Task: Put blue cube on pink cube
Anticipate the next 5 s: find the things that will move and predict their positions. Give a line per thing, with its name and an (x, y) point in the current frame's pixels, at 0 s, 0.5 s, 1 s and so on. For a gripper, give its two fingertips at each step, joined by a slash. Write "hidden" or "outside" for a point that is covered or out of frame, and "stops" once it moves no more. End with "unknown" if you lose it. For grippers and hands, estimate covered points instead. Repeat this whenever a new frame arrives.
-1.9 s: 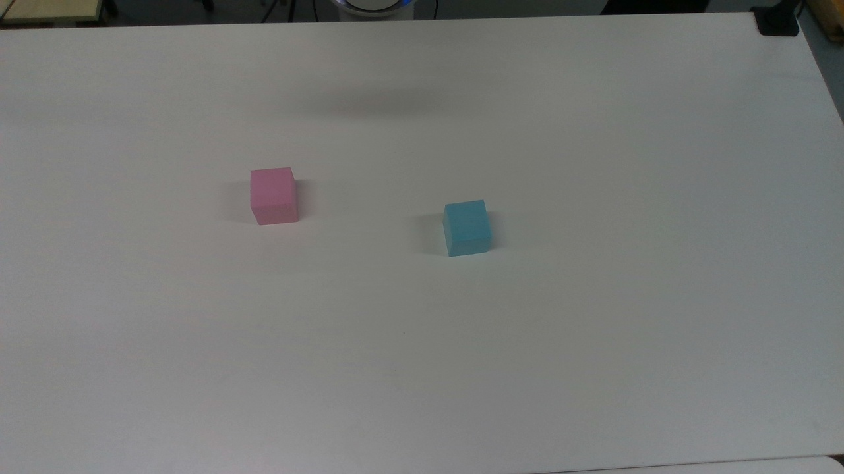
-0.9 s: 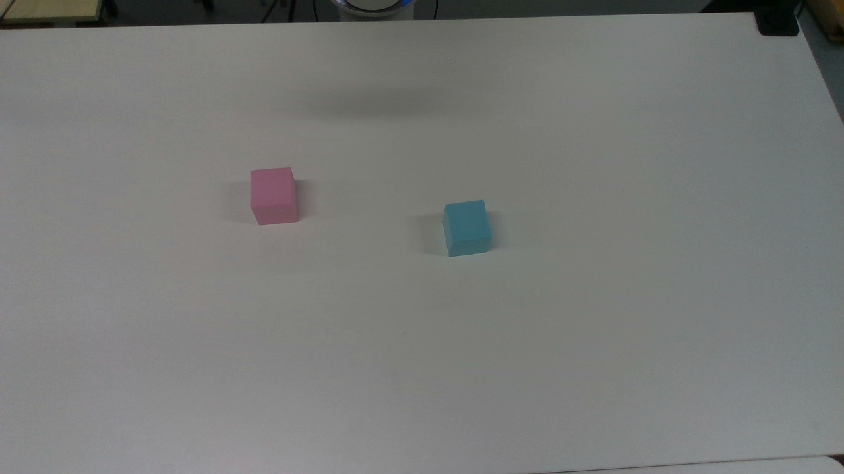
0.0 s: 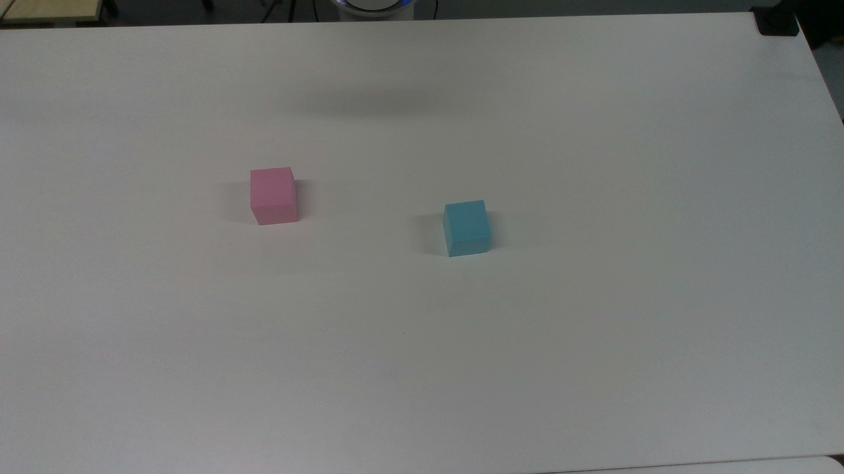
black robot gripper: outside outside outside outside outside (361, 112)/(438, 111) (410, 168)/(481, 165) (442, 204)/(508, 200) (436, 216)/(497, 212) (439, 228)/(492, 227) (440, 221)/(487, 225)

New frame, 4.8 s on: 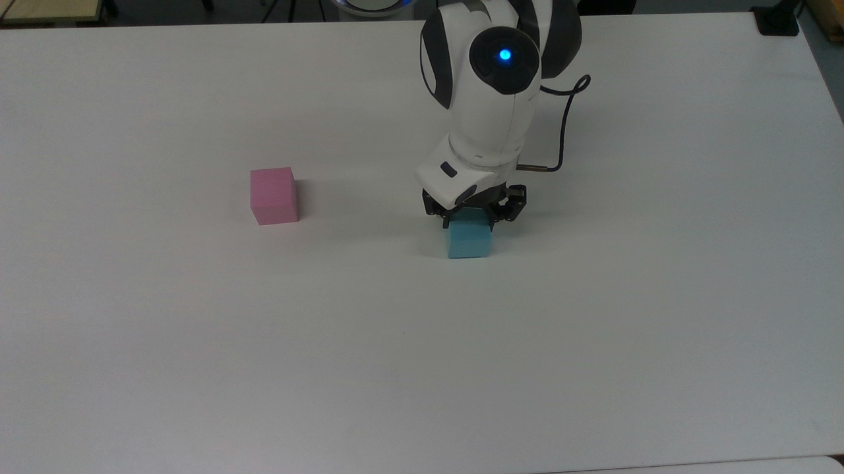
blue cube: (470, 230) (457, 215) (375, 166) (288, 133) (248, 133) (248, 149) (254, 161) (260, 171) stops
black robot gripper: (446, 228)/(492, 230) (432, 211)/(480, 215) (349, 160)/(402, 166) (260, 127)/(316, 134) (220, 127)/(274, 135) (222, 145)/(272, 152) (229, 158)/(278, 163) (232, 165)/(285, 169) (219, 152)/(288, 157) (208, 132)/(280, 138) outside

